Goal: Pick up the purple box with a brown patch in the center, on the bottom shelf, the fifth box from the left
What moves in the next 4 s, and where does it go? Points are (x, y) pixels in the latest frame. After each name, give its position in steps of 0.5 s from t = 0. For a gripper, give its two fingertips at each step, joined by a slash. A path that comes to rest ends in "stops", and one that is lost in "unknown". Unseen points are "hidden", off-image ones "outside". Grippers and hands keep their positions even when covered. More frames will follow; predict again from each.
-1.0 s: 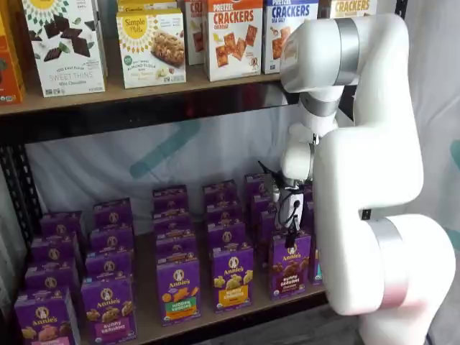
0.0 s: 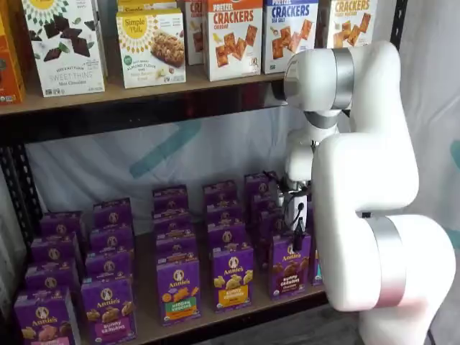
robot gripper: (297, 251)/(285, 234) (296, 258)/(285, 242) (294, 261)/(285, 247) (292, 260)/(286, 249) (291, 260)/(286, 250) (290, 259)/(286, 250) (291, 259)/(287, 250) (293, 259)/(288, 249) (295, 257)/(290, 248)

